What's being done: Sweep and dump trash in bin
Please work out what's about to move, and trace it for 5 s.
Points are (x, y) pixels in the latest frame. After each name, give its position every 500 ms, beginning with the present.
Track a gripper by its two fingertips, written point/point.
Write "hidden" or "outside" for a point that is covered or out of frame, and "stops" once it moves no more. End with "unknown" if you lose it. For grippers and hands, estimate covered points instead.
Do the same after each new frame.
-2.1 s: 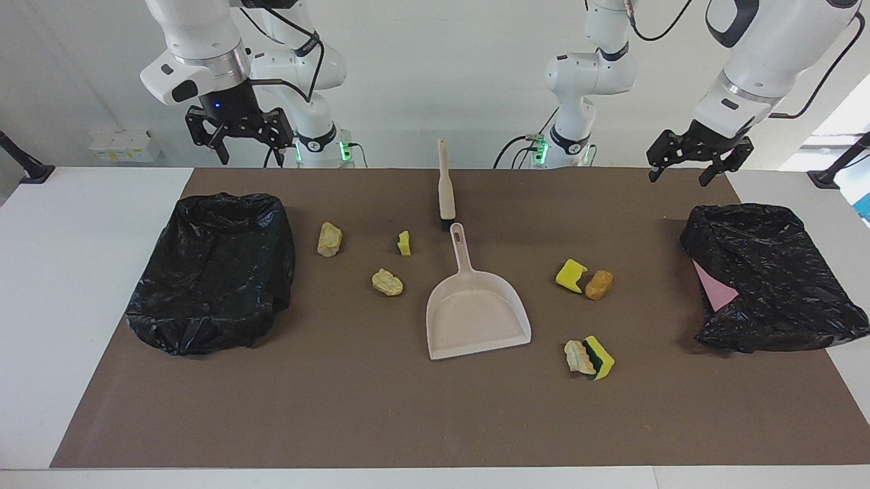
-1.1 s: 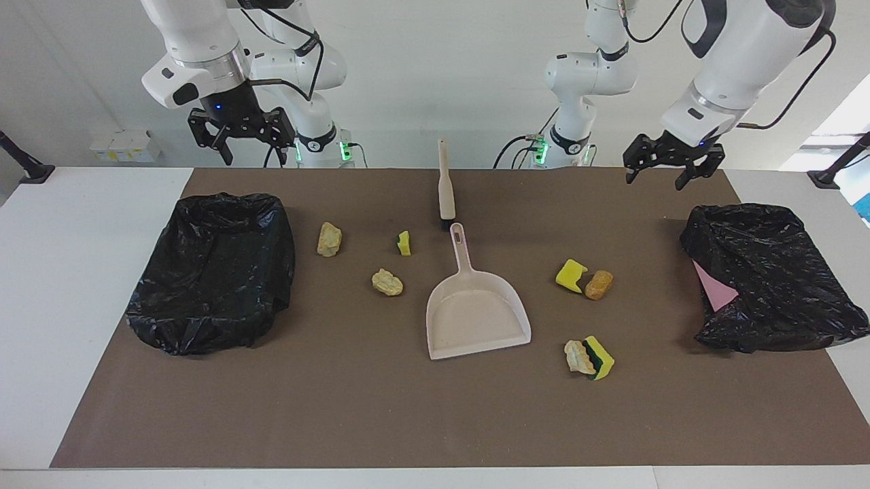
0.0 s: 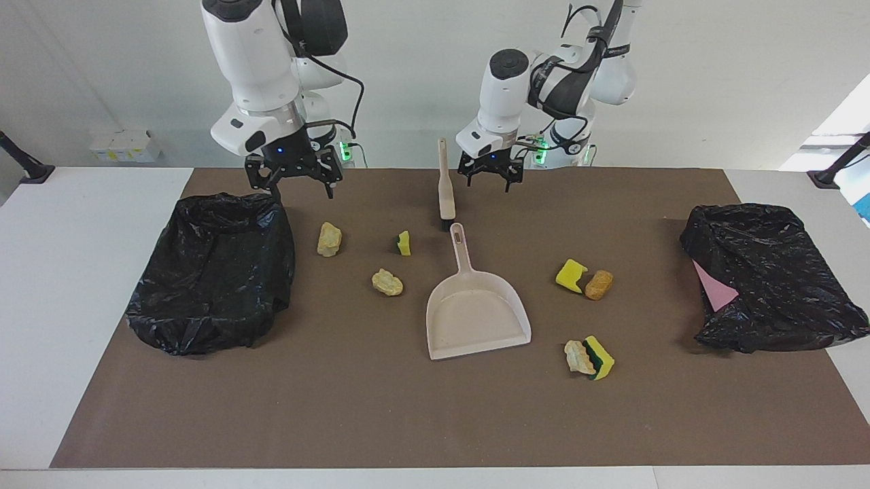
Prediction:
beige dustpan: (476, 307) (476, 307) (476, 307) (476, 307) (477, 307) (482, 306) (475, 312) (467, 313) (462, 300) (462, 291) (469, 287)
beige hand brush: (446, 189) (446, 189) (446, 189) (446, 189) (446, 189) hidden (491, 179) (517, 196) (571, 220) (615, 237) (595, 250)
robot's left gripper: (471, 185)/(505, 190) (436, 171)/(467, 176) (426, 166)/(456, 170) (428, 168)/(455, 171) (437, 168)/(449, 170) (449, 163)/(457, 163) (477, 156)/(486, 155) (503, 172)/(512, 170) (550, 196)/(559, 193) (599, 211)/(608, 209) (576, 228)/(585, 226)
robot's right gripper: (280, 200)/(328, 195) (363, 225)/(407, 219) (424, 253)/(463, 244) (452, 258)/(486, 249) (452, 262)/(475, 256) (457, 260)/(469, 257) (444, 265)/(456, 260) (417, 277)/(427, 269) (411, 280)/(416, 270) (413, 283)/(415, 272) (420, 281)/(421, 270)

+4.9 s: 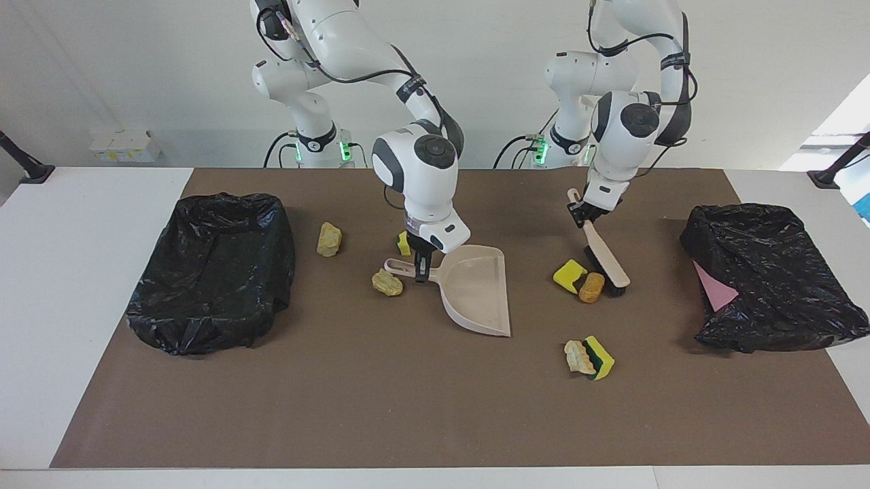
beige hand brush: (602, 249) (553, 259) (495, 269) (531, 285) (594, 321) (625, 349) (609, 355) (567, 325) (522, 288) (521, 278) (556, 281)
yellow notched sponge piece: (568, 276) (532, 278) (468, 288) (462, 286) (462, 285) (462, 285) (462, 285) (461, 284) (458, 281) stops
orange-brown nugget: (591, 287) (551, 305) (502, 320) (501, 316) (502, 316) (502, 316) (502, 316) (494, 314) (476, 304) (467, 299) (468, 299)
pale bread chunk: (578, 357) (578, 357) (578, 357) (578, 357) (578, 357) (578, 357) (563, 351) (534, 329) (497, 292) (483, 277) (485, 277)
yellow and green sponge piece: (598, 357) (598, 357) (598, 357) (598, 357) (598, 357) (598, 357) (582, 350) (544, 319) (502, 281) (488, 269) (491, 270)
robot's left gripper: (581, 226)/(590, 224) (535, 237)/(544, 236) (480, 237)/(490, 237) (514, 247)/(524, 247) (586, 283)/(597, 283) (634, 317)/(646, 320) (627, 326)/(638, 331) (585, 299)/(594, 304) (532, 250)/(540, 255) (517, 242)/(526, 245) (542, 251)/(551, 250)

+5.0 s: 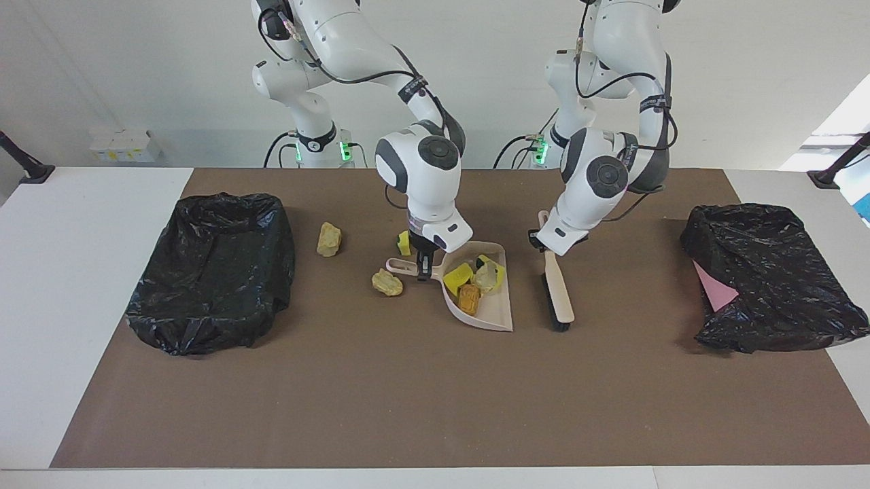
beige dustpan: (470, 284) (457, 284) (389, 266) (287, 252) (196, 239) (182, 233) (182, 226) (157, 217) (144, 203) (142, 191) (144, 198)
beige hand brush: (556, 281) (560, 278) (534, 263) (497, 229) (484, 215) stops
yellow notched sponge piece: (457, 277) (445, 277) (378, 257) (274, 245) (184, 234) (177, 232) (196, 227) (180, 222) (187, 227) (202, 241) (196, 247)
orange-brown nugget: (468, 299) (455, 300) (387, 283) (283, 271) (195, 255) (203, 251) (247, 239) stops
pale bread chunk: (485, 277) (474, 277) (408, 256) (306, 242) (217, 228) (216, 225) (241, 221) stops
yellow and green sponge piece: (491, 270) (481, 271) (418, 253) (321, 240) (232, 226) (227, 220) (245, 206) stops
robot's left gripper: (542, 251)/(551, 250) (548, 247)/(557, 247) (521, 235)/(530, 234) (480, 208)/(488, 207) (470, 194)/(479, 193) (474, 210)/(505, 206) (517, 240)/(551, 236) (563, 244)/(601, 241) (631, 238)/(672, 238) (650, 213)/(694, 214) (654, 194)/(698, 195)
robot's right gripper: (422, 279)/(422, 269) (412, 279)/(413, 268) (334, 258)/(336, 246) (222, 244)/(226, 232) (122, 233)/(127, 221) (119, 233)/(119, 222) (127, 222)/(124, 212) (104, 212)/(100, 201) (88, 180)/(88, 167) (89, 158)/(91, 146) (73, 149)/(77, 137)

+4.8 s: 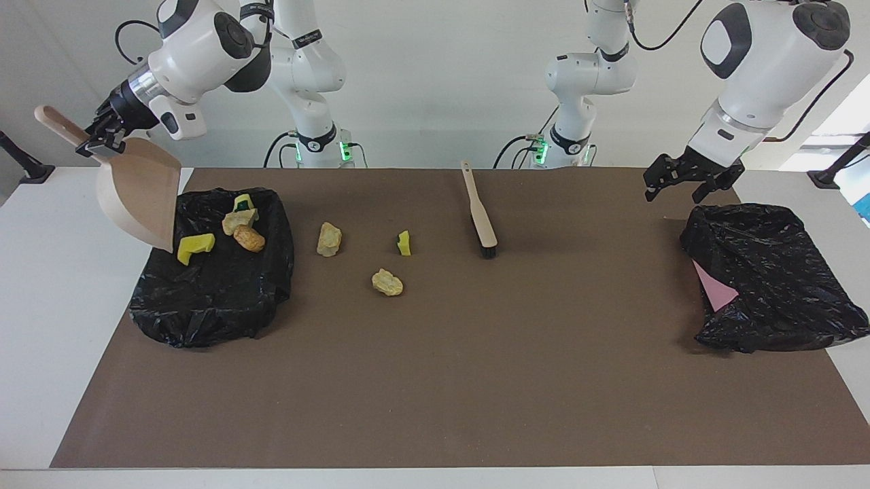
beige dustpan: (135, 186) (156, 213) (237, 259) (327, 314) (401, 340) (469, 345) (503, 336) stops
robot's left gripper: (652, 198)/(696, 199) (653, 194)/(697, 195) (654, 188)/(699, 190) (660, 183)/(708, 186) (660, 184)/(708, 187) (659, 185)/(706, 187) (658, 185)/(705, 188) (656, 185)/(704, 188) (638, 191)/(685, 196) (606, 215)/(652, 223) (551, 245)/(595, 254)
robot's right gripper: (80, 151)/(83, 139) (86, 169)/(93, 158) (172, 210)/(183, 201) (286, 263)/(300, 256) (379, 277)/(394, 274) (456, 287)/(470, 287) (486, 281)/(499, 280) (487, 286)/(500, 286) (482, 271)/(506, 270) (467, 198)/(496, 196) (454, 174)/(487, 169)

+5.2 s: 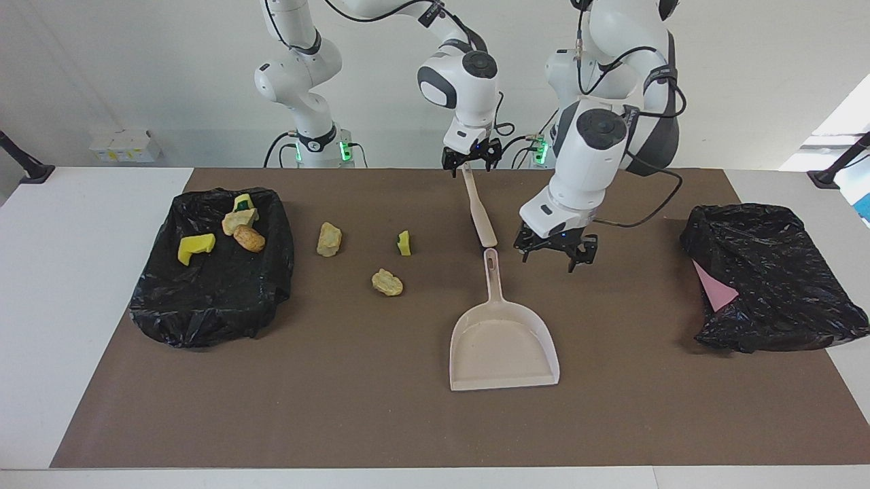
beige dustpan: (503, 340) (503, 340) (498, 340) (485, 342) (510, 336) (517, 321) (523, 295) (522, 276) (514, 264) (497, 256) (485, 251)
beige hand brush: (480, 215) (480, 215) (479, 215) (474, 214) (456, 207) (402, 202) (343, 203) (315, 209) (316, 211) (339, 212) (367, 216)
tan bread chunk: (329, 239) (329, 239) (329, 239) (329, 239) (329, 239) (329, 239) (329, 239) (329, 239) (331, 239) (348, 240) (379, 246)
robot's left gripper: (525, 261)/(567, 270) (479, 272)/(518, 279) (469, 279)/(501, 285) (485, 285)/(498, 287) (516, 275)/(531, 278) (536, 263)/(549, 269) (556, 239)/(568, 246) (564, 234)/(574, 243) (562, 232)/(569, 242) (547, 234)/(550, 244) (534, 233)/(537, 243)
robot's right gripper: (456, 176)/(487, 170) (457, 183)/(485, 178) (464, 185)/(476, 183) (464, 187)/(472, 185) (444, 175)/(454, 175) (397, 164)/(406, 166) (341, 165)/(350, 169) (316, 171)/(325, 174) (328, 176)/(337, 178) (355, 175)/(363, 178) (378, 179)/(387, 181)

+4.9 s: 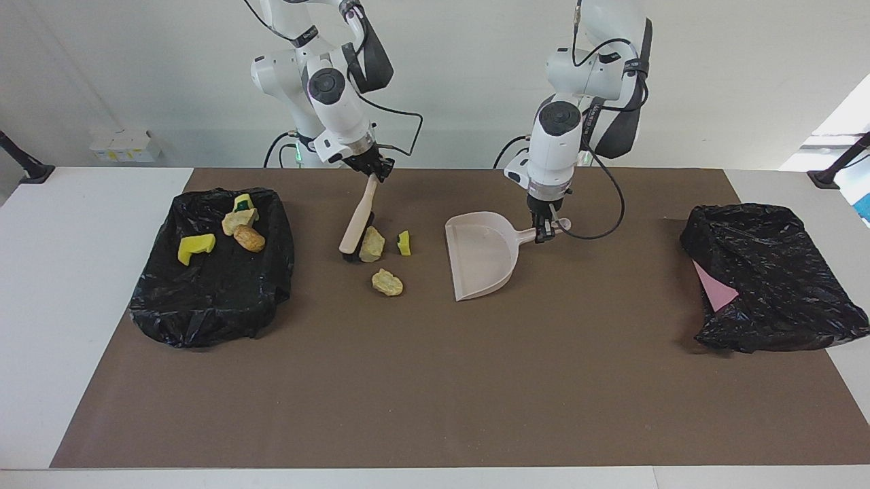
beige dustpan: (487, 251) (478, 250) (477, 252) (476, 253) (476, 255) (476, 255) (476, 255) (477, 259) (490, 269) (518, 277) (561, 277)
beige hand brush: (360, 216) (404, 220) (426, 226) (428, 240) (370, 276) (387, 280) (433, 261) (453, 252) (453, 229) (450, 201) (451, 191)
tan bread chunk: (371, 244) (418, 250) (444, 250) (463, 251) (461, 253) (461, 254) (466, 253) (474, 255) (485, 266) (513, 274) (558, 273)
small yellow sponge piece: (404, 243) (430, 239) (448, 235) (460, 233) (459, 235) (458, 236) (458, 236) (459, 239) (469, 250) (495, 255) (537, 253)
oval ridged bread piece: (387, 283) (387, 283) (387, 283) (387, 283) (387, 283) (411, 279) (451, 269) (465, 271) (477, 282) (505, 292) (549, 292)
robot's left gripper: (536, 232)/(539, 243) (528, 233)/(531, 243) (526, 235)/(529, 245) (526, 236)/(529, 246) (525, 236)/(529, 245) (525, 235)/(529, 245) (525, 235)/(529, 245) (526, 239)/(530, 249) (537, 249)/(541, 259) (568, 258)/(574, 269) (617, 259)/(623, 270)
robot's right gripper: (374, 178)/(383, 180) (420, 182)/(429, 182) (453, 181)/(462, 180) (422, 206)/(432, 206) (346, 242)/(357, 242) (372, 240)/(382, 239) (422, 221)/(432, 219) (445, 211)/(455, 210) (443, 187)/(453, 185) (439, 163)/(449, 161) (444, 154)/(452, 154)

